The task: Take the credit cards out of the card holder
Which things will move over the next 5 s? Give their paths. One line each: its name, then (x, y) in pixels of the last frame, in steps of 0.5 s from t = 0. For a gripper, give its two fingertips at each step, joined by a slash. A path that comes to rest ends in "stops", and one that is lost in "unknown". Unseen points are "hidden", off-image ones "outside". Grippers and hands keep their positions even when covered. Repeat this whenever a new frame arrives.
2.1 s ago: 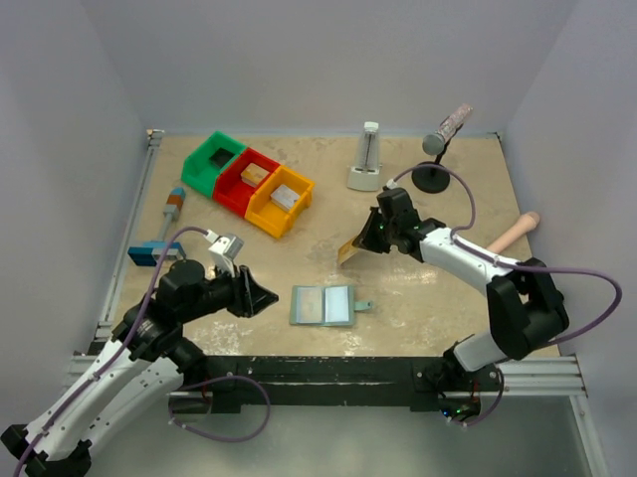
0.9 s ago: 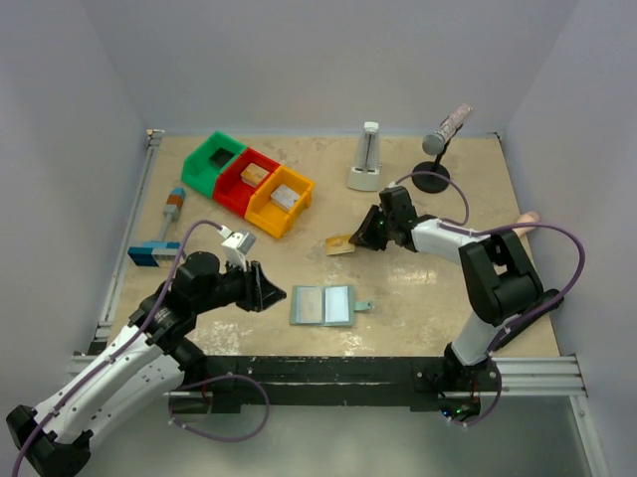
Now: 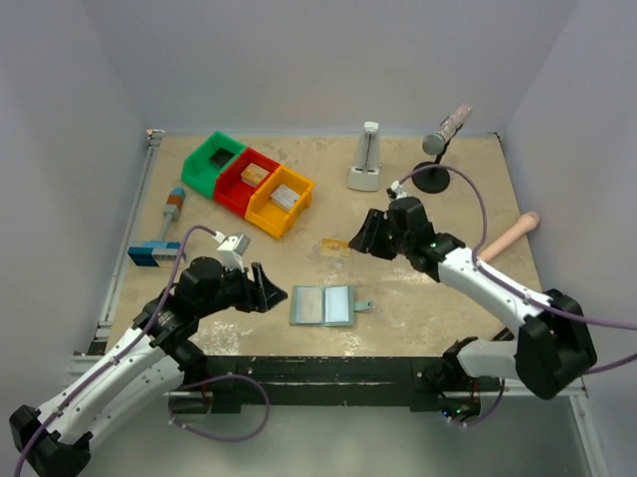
robot's left gripper: (269, 292)/(286, 294) (277, 306)/(292, 304) (285, 308)/(300, 304) (295, 306)/(311, 303) (297, 306)/(313, 304) (300, 308)/(316, 306) (307, 309)/(322, 308) (308, 307)/(323, 306) (316, 302)/(331, 302) (297, 302)/(313, 301) (285, 294)/(301, 292)
robot's right gripper: (349, 247)/(362, 250) (368, 303)/(383, 305) (368, 306)/(375, 307) (367, 302)/(367, 302) (365, 304)/(365, 304) (364, 308)/(364, 308) (363, 309)/(363, 309) (363, 309)/(363, 309) (363, 309)/(363, 309) (365, 310)/(365, 310) (371, 300)/(384, 300)

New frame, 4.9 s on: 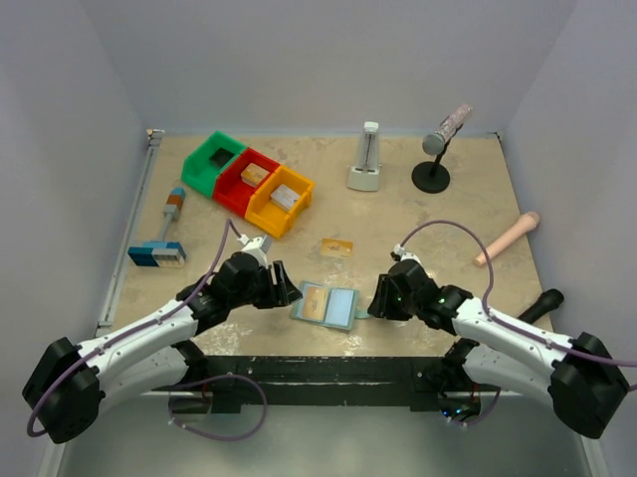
robot's left gripper: (285, 296)/(301, 294) (289, 294)/(303, 291) (289, 305)/(302, 302) (295, 307)/(305, 304) (291, 312)/(302, 310) (294, 305)/(299, 304) (304, 306)/(305, 306) stops
robot's right gripper: (369, 309)/(381, 310) (348, 305)/(353, 304) (336, 313)/(340, 314) (342, 313)/(346, 314) (347, 305)/(355, 305) (328, 302)/(335, 302) (319, 300)/(328, 302) (320, 303)/(329, 305) (319, 304)/(327, 306) stops

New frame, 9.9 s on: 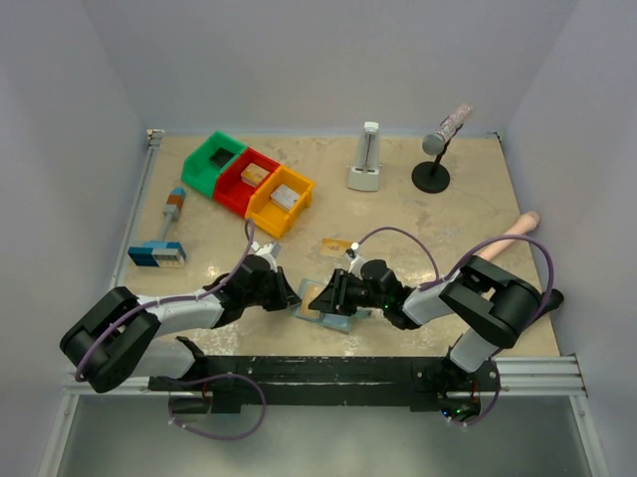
gold credit card: (313, 300) (315, 302) (322, 305) (326, 306) (328, 305) (331, 302) (334, 298) (346, 296) (351, 305) (335, 334) (323, 345)
robot's left gripper: (301, 302)/(302, 302) (304, 306)/(305, 306) (305, 309)/(305, 309) (305, 309)/(305, 309) (305, 309)/(305, 309) (305, 309)/(305, 309) (304, 309)/(304, 309) (301, 310)/(303, 309) (299, 277)/(307, 276) (305, 292)/(309, 299) (311, 315)/(313, 324)
robot's right gripper: (309, 307)/(315, 309) (307, 306)/(313, 308) (314, 310)/(321, 312) (318, 312)/(325, 313) (321, 312)/(326, 313) (324, 308)/(328, 309) (330, 305)/(330, 305) (345, 300)/(345, 300) (357, 304)/(357, 304) (339, 348)/(339, 348) (329, 353)/(329, 353)

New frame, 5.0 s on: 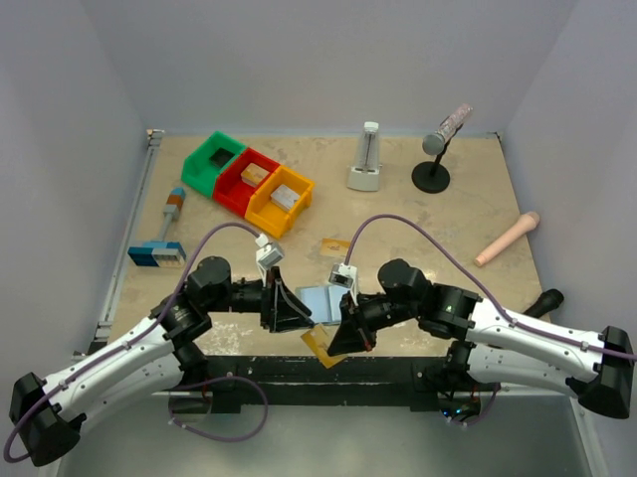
gold credit card: (323, 345) (324, 344) (324, 343) (324, 327) (323, 304) (321, 293) (321, 292) (321, 292) (325, 280) (331, 263) (335, 253)
robot's left gripper: (311, 315)/(313, 324) (313, 324)/(313, 333) (315, 332)/(315, 333) (314, 326)/(314, 326) (310, 295)/(310, 295) (308, 289)/(308, 289) (307, 289)/(307, 289) (307, 288)/(307, 288) (279, 273)/(283, 275) (267, 284)/(275, 283) (267, 286)/(275, 285)
robot's right gripper: (329, 353)/(329, 353) (329, 352)/(329, 352) (328, 350)/(328, 350) (336, 345)/(340, 329) (342, 320)/(352, 311) (334, 312)/(341, 304) (331, 307)/(335, 301) (332, 304)/(332, 304) (352, 288)/(352, 288) (348, 268)/(348, 268) (338, 257)/(338, 257)

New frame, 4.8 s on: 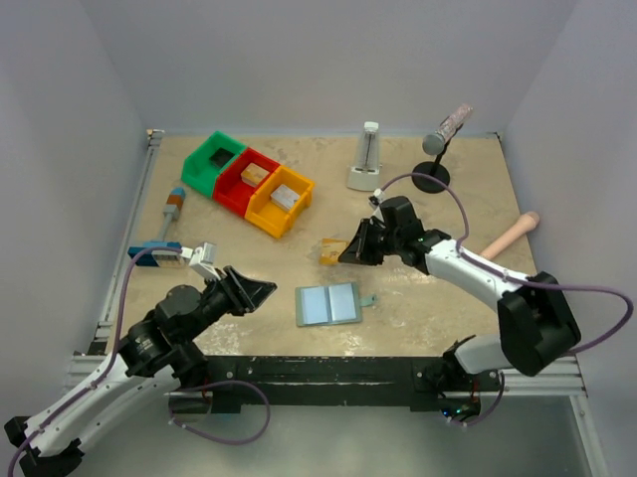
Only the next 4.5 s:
robot's left gripper: (266, 286)/(275, 285) (267, 287)/(276, 286) (268, 288)/(277, 287) (268, 287)/(278, 287) (269, 288)/(278, 287) (269, 288)/(279, 288) (269, 289)/(279, 288) (270, 290)/(280, 290) (273, 308)/(287, 306) (273, 313)/(287, 310)
robot's right gripper: (340, 259)/(340, 259) (338, 251)/(338, 251) (339, 252)/(339, 252) (341, 249)/(341, 249) (343, 249)/(344, 249) (342, 248)/(345, 250) (345, 248)/(350, 251) (360, 250)/(369, 254) (376, 302)/(390, 304) (369, 300)/(383, 303)

